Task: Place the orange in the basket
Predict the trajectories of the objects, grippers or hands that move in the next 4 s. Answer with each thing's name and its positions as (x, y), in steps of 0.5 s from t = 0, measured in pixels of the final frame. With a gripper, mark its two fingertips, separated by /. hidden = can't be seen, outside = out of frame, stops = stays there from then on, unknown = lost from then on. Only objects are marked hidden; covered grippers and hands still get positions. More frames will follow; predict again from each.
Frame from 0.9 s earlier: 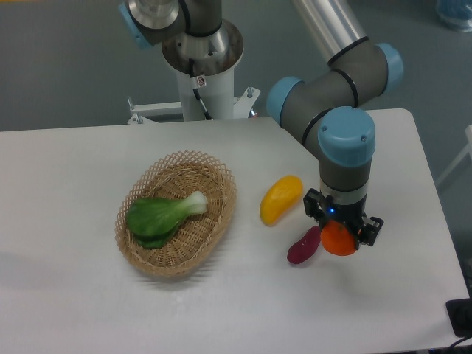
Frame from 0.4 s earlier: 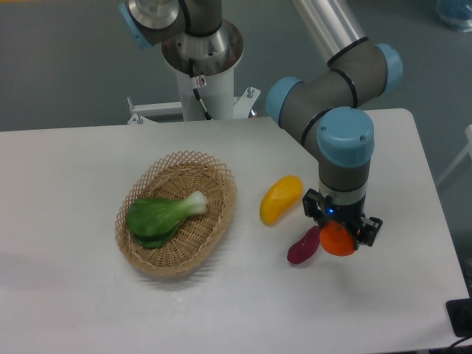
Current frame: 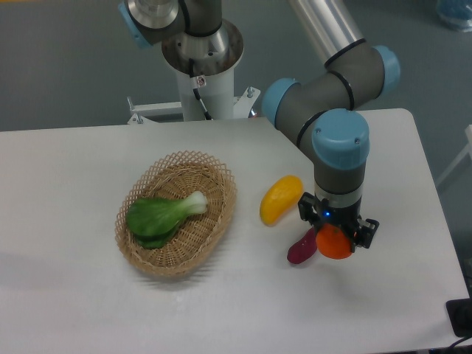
orange: (335, 241) (298, 255) (264, 260) (237, 249) (211, 239) (192, 228) (189, 235) stops
gripper: (353, 246)/(323, 232) (323, 258)/(294, 245) (278, 266)/(251, 252) (223, 272)/(196, 261) (191, 257)/(167, 244) (195, 259)/(162, 240) (219, 258)/(183, 242) (281, 253)/(240, 244) (366, 222)/(321, 216)

